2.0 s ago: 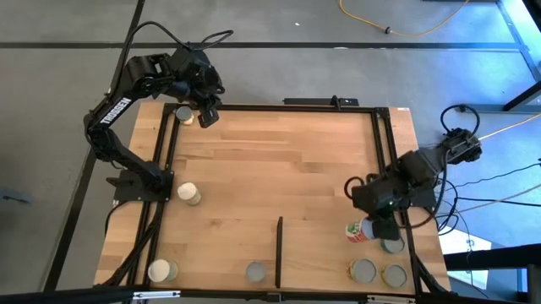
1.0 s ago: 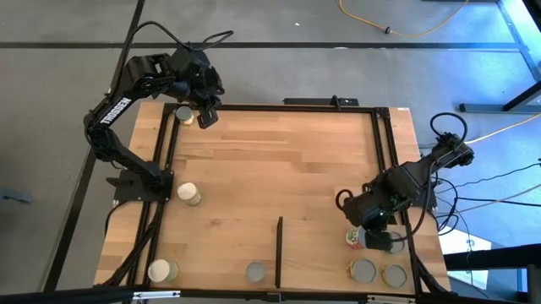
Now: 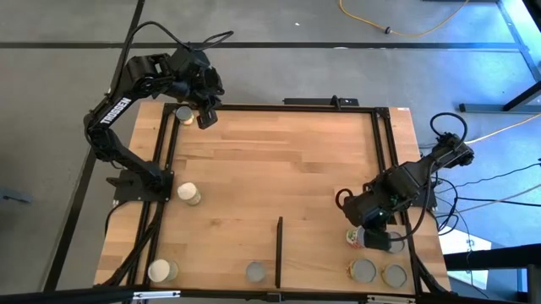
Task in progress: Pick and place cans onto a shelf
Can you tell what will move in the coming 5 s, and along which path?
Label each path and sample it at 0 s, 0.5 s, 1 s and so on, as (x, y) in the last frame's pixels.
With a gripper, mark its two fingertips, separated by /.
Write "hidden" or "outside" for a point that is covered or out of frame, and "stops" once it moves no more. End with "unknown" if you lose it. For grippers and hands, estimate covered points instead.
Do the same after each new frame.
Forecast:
robot's left gripper: (221, 102)/(221, 104) (221, 102)/(221, 104) (221, 102)/(221, 104) (217, 107)/(218, 109) (219, 124)/(220, 126) (220, 126)/(220, 129) (220, 165)/(219, 168) (232, 199)/(231, 202) (230, 229)/(229, 230) (231, 230)/(231, 233) (243, 249)/(242, 253)
robot's right gripper: (368, 229)/(368, 227) (368, 229)/(368, 227) (368, 229)/(367, 225) (364, 224)/(364, 224) (349, 205)/(349, 205) (347, 191)/(347, 190) (356, 161)/(356, 161) (363, 156)/(363, 155) (365, 157)/(365, 157) stops

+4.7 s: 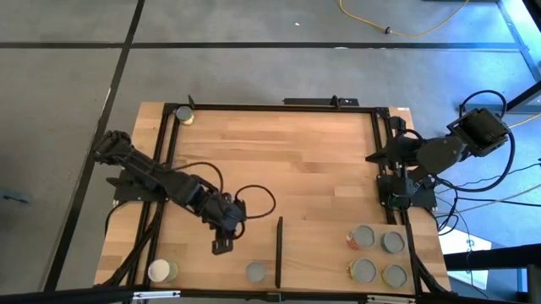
orange can with grey lid: (255, 272) (255, 272) (255, 272) (255, 272) (255, 272) (255, 272) (255, 272) (252, 270) (258, 258) (279, 245) (298, 240)
robot's left gripper: (235, 233)/(235, 238) (250, 249)/(251, 254) (255, 260)/(255, 265) (250, 256)/(251, 261) (253, 260)/(254, 265) (252, 263)/(252, 267) (250, 264)/(250, 264) (248, 262)/(248, 262) (255, 247)/(255, 247) (280, 226)/(280, 226) (299, 226)/(299, 226)

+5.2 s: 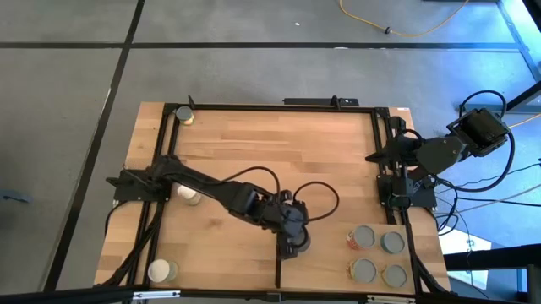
orange can with grey lid: (299, 241) (300, 246) (301, 248) (302, 250) (303, 251) (303, 251) (303, 252) (308, 254) (311, 256) stops
robot's left gripper: (301, 230)/(301, 230) (302, 234)/(302, 235) (304, 236)/(304, 238) (305, 239)/(305, 240) (305, 238)/(305, 241) (297, 233)/(297, 235) (289, 239)/(289, 239) (294, 244)/(294, 244) (302, 247)/(302, 247) (293, 226)/(293, 226) (267, 204)/(267, 204)
robot's right gripper: (365, 161)/(365, 160) (365, 161)/(365, 160) (365, 161)/(365, 160) (365, 161)/(365, 160) (365, 161)/(365, 160) (365, 161)/(365, 160) (365, 161)/(365, 160) (365, 161)/(365, 160) (365, 161)/(365, 160) (343, 193)/(342, 193) (315, 225)/(315, 224)

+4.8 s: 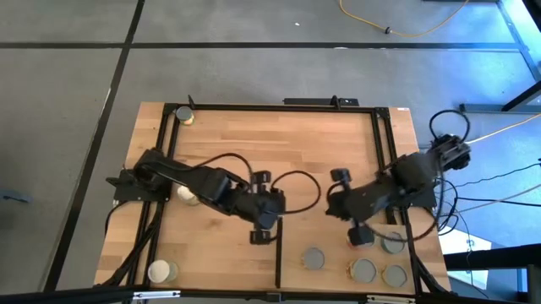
orange can with grey lid: (313, 258) (313, 258) (313, 258) (313, 258) (313, 258) (313, 258) (314, 260) (317, 263) (322, 265) (327, 270) (330, 271)
robot's left gripper: (279, 210)/(279, 210) (253, 204)/(253, 204) (245, 205)/(245, 205) stops
robot's right gripper: (326, 214)/(326, 213) (303, 242)/(302, 241) (304, 255)/(303, 254) (298, 255)/(298, 254) (297, 251)/(297, 251) (303, 253)/(303, 253) (313, 255)/(313, 255) (302, 264)/(302, 263) (309, 264)/(309, 264) (309, 267)/(309, 267) (310, 271)/(310, 271)

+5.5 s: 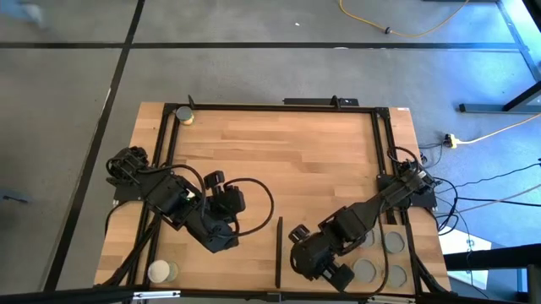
robot's left gripper: (242, 208)/(242, 208) (246, 190)/(246, 190) (244, 145)/(244, 145) (206, 126)/(206, 126) (183, 119)/(187, 119) (189, 107)/(192, 107) (190, 109)/(193, 108) (191, 115)/(193, 115) stops
robot's right gripper: (310, 269)/(310, 269) (309, 244)/(309, 243) (339, 198)/(339, 198) (339, 165)/(339, 165) (334, 132)/(334, 132) (334, 114)/(334, 114) (336, 105)/(337, 105) (335, 108)/(335, 108) (335, 108)/(335, 107) (335, 108)/(335, 108) (333, 113)/(333, 112)

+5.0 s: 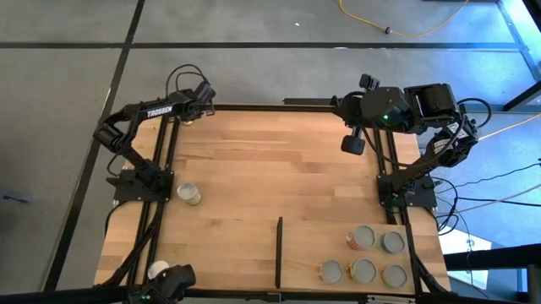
small yellow labelled can: (185, 116) (185, 116) (185, 116) (185, 117) (192, 110) (217, 104) (239, 146) (239, 176) (236, 187) (238, 186) (240, 186)
robot's left gripper: (188, 113)/(191, 113) (188, 114)/(191, 114) (188, 117)/(191, 117) (192, 120)/(192, 120) (198, 111)/(198, 111) (229, 100)/(229, 100) (245, 158)/(245, 158) (234, 193)/(234, 193) (233, 194)/(233, 195) (236, 191)/(235, 192) (238, 194)/(237, 195)

